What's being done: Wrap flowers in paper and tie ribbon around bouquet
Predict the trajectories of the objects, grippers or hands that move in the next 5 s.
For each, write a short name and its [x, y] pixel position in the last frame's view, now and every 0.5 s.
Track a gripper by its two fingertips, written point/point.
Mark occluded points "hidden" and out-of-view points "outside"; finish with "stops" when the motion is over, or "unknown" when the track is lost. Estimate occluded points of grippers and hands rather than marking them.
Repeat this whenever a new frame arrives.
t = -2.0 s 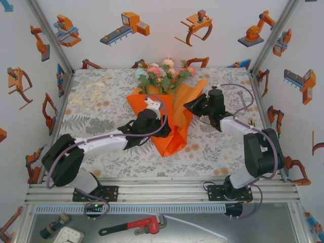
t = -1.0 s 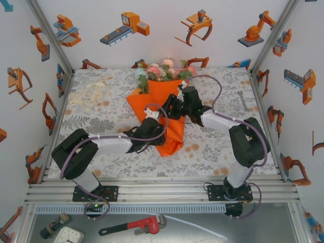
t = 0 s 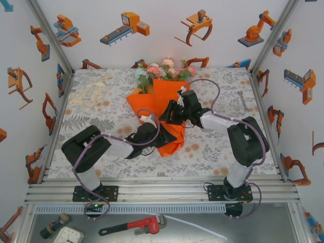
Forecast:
robot's left gripper: [168, 133]/[172, 131] [169, 132]/[171, 131] [170, 133]/[172, 131] [169, 132]/[172, 131] [169, 132]/[172, 131] [176, 126]/[181, 124] [177, 126]/[178, 126] [177, 131]/[178, 130] [176, 133]/[177, 132] [170, 137]/[171, 137] [170, 133]/[175, 131]
robot's right gripper: [163, 112]/[169, 115] [180, 114]/[189, 116] [184, 139]/[194, 138] [185, 137]/[190, 138] [187, 139]/[194, 140] [190, 143]/[191, 143] [185, 142]/[194, 142] [188, 110]/[194, 113] [186, 98]/[190, 101] [185, 97]/[190, 100] [186, 102]/[193, 105]

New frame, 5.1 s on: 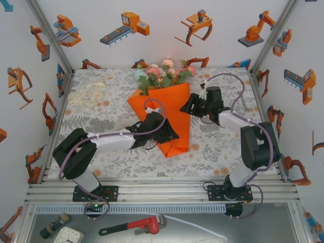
orange wrapping paper: [165, 114] [165, 114] [165, 114] [165, 114] [165, 113] [165, 113] [164, 112] [171, 114] [178, 115] stops
robot's left gripper: [169, 130]/[175, 128] [148, 123]/[153, 122] [158, 130]/[162, 129] [162, 129]/[166, 128] [163, 129]/[166, 128] [164, 129]/[167, 128] [164, 129]/[168, 128] [154, 123]/[161, 122] [153, 124]/[159, 123] [159, 128]/[164, 128] [162, 130]/[168, 129]
robot's right gripper: [184, 103]/[191, 106] [180, 118]/[187, 120] [180, 128]/[189, 129] [175, 139]/[185, 134] [176, 141]/[186, 131] [177, 138]/[183, 133] [171, 145]/[174, 142] [170, 149]/[174, 145] [194, 118]/[210, 119] [206, 137]/[219, 144] [207, 134]/[213, 138]

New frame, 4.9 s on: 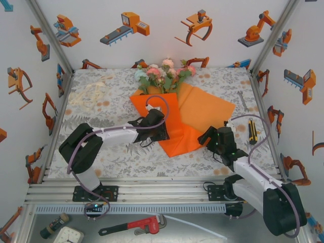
orange wrapping paper: [181, 115] [176, 115] [164, 113] [164, 115] stops
robot's left gripper: [162, 129]/[167, 129] [164, 131]/[169, 131] [164, 130]/[170, 130] [149, 123]/[155, 122] [150, 105]/[156, 102] [160, 113]/[164, 110] [163, 117]/[167, 115] [164, 132]/[169, 131] [164, 133]/[169, 132] [165, 133]/[170, 132] [168, 132]/[175, 132]
robot's right gripper: [206, 133]/[215, 139] [199, 130]/[199, 130] [176, 136]/[176, 136] [172, 140]/[173, 139] [167, 144]/[171, 141] [165, 137]/[172, 132] [175, 136]/[181, 136] [177, 128]/[183, 130] [181, 102]/[186, 105] [186, 86]/[191, 90] [188, 83]/[193, 86]

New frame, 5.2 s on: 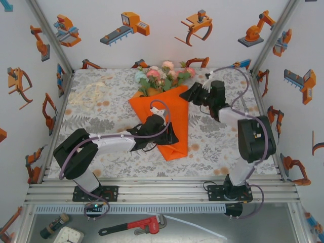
cream ribbon: [90, 94] [90, 94] [90, 94] [90, 94] [90, 94] [90, 94] [90, 94] [90, 94] [90, 94] [98, 86] [111, 79]
robot's left gripper: [169, 132]/[176, 132] [168, 139]/[175, 139] [167, 139]/[174, 139] [162, 137]/[169, 137] [155, 135]/[162, 135] [151, 131]/[160, 131] [140, 113]/[149, 111] [90, 80]/[98, 76] [96, 88]/[103, 89] [101, 82]/[101, 82] [98, 38]/[98, 38]
robot's right gripper: [185, 89]/[191, 92] [179, 120]/[184, 123] [185, 92]/[188, 96] [187, 81]/[191, 86] [191, 85]/[197, 89] [169, 111]/[175, 113] [169, 112]/[176, 113] [178, 108]/[188, 109] [172, 108]/[181, 109] [173, 103]/[182, 103] [159, 81]/[169, 77]

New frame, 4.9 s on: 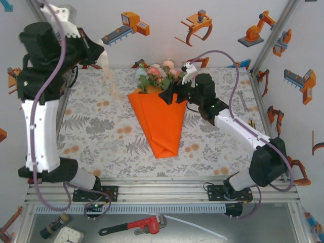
cream ribbon: [108, 74] [126, 97] [124, 111] [123, 125] [122, 133] [122, 131] [122, 131] [122, 132] [120, 135] [120, 136] [123, 132]
robot's left gripper: [96, 38]/[96, 38] [113, 59]/[113, 59] [93, 119]/[93, 119] [97, 128]/[98, 128] [98, 127]/[99, 126] [97, 127]/[98, 126] [97, 126]/[99, 125] [97, 126]/[99, 125] [98, 127]/[100, 126] [95, 129]/[106, 122] [106, 106]/[112, 102]
robot's right gripper: [163, 85]/[173, 82] [142, 91]/[152, 85] [119, 94]/[129, 91] [119, 100]/[129, 97] [115, 106]/[125, 102] [134, 86]/[144, 88] [116, 101]/[127, 98] [120, 96]/[129, 96] [121, 104]/[126, 103] [127, 105]/[127, 105] [132, 108]/[138, 106]

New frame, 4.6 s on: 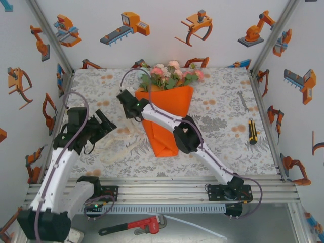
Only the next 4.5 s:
cream ribbon: [120, 136] [123, 131] [126, 127] [131, 124] [146, 127] [146, 127] [149, 126] [151, 126] [157, 132] [165, 142]
robot's left gripper: [96, 127]/[107, 120] [108, 103]/[114, 99] [116, 94]/[116, 94] [179, 57]/[179, 57] [211, 99]/[223, 103] [102, 85]/[116, 83] [97, 112]/[110, 109] [121, 112]/[129, 111] [105, 99]/[105, 99] [111, 114]/[122, 112]
robot's right gripper: [129, 108]/[129, 108] [134, 105]/[140, 104] [149, 109]/[156, 107] [199, 99]/[208, 101] [248, 115]/[259, 123] [220, 114]/[230, 120] [215, 112]/[217, 113] [238, 104]/[238, 104] [272, 110]/[272, 110] [286, 127]/[286, 127]

